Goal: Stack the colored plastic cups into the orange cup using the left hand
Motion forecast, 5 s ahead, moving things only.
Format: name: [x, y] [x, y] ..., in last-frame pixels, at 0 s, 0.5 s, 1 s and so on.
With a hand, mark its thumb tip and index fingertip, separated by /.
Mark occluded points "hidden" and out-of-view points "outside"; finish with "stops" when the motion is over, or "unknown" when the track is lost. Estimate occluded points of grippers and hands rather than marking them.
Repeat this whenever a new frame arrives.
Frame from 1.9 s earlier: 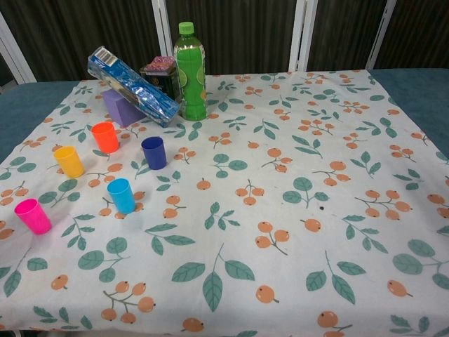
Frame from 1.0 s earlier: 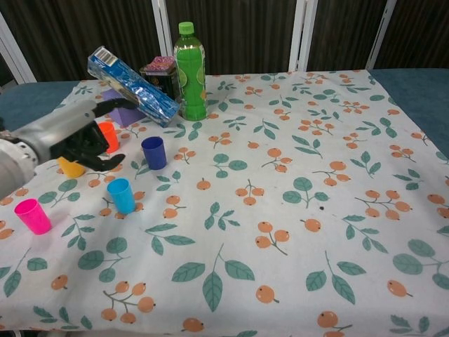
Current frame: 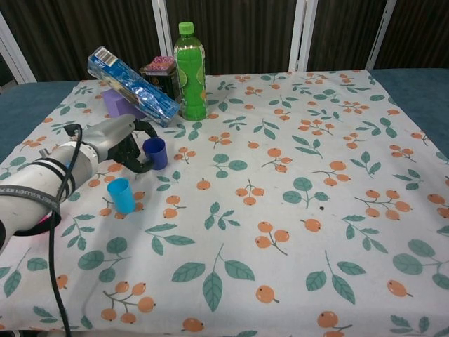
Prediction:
dark blue plastic cup: [156, 154] [133, 113] [102, 117] [105, 130] [107, 138] stops
yellow plastic cup: hidden [69, 162] [69, 162] [69, 162] [69, 162] [69, 162] [70, 162] [73, 151] [82, 112] [99, 119] [106, 134]
left robot hand: [152, 163]/[156, 137] [131, 122]/[131, 95] [100, 125]/[100, 100] [101, 127]/[103, 90] [83, 139]/[91, 96] [56, 164]/[69, 128] [66, 171]/[75, 145] [72, 158]/[73, 135] [81, 119]/[79, 95] [98, 123]/[97, 96] [102, 128]/[104, 86]

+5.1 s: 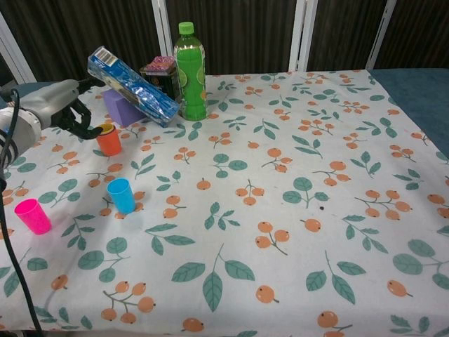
light blue plastic cup: [121, 196] [121, 196] [121, 196] [122, 194] [116, 166] [97, 101] [104, 116] [103, 128] [106, 135] stops
left robot hand: [102, 129]/[105, 84] [100, 178]/[121, 128] [107, 212]/[123, 173] [120, 207]/[131, 182] [118, 177]/[123, 154] [100, 111]/[99, 84] [107, 125]/[105, 100] [88, 141]/[91, 107] [52, 157]/[65, 96] [31, 207]/[47, 142] [30, 230]/[48, 188]

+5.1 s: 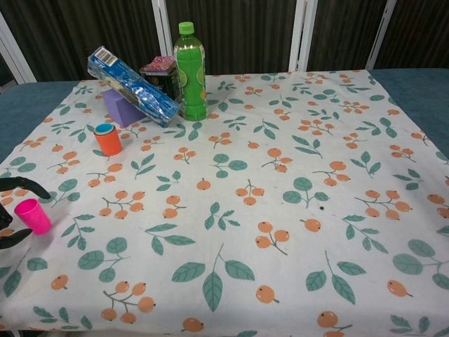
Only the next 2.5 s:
pink plastic cup: [33, 216] [34, 216] [33, 190] [66, 115] [98, 113] [102, 122]
left robot hand: [32, 230]/[50, 197] [38, 225]/[48, 207] [40, 198]/[46, 182] [74, 121]/[76, 106] [106, 118]/[102, 100] [110, 128]/[105, 110]

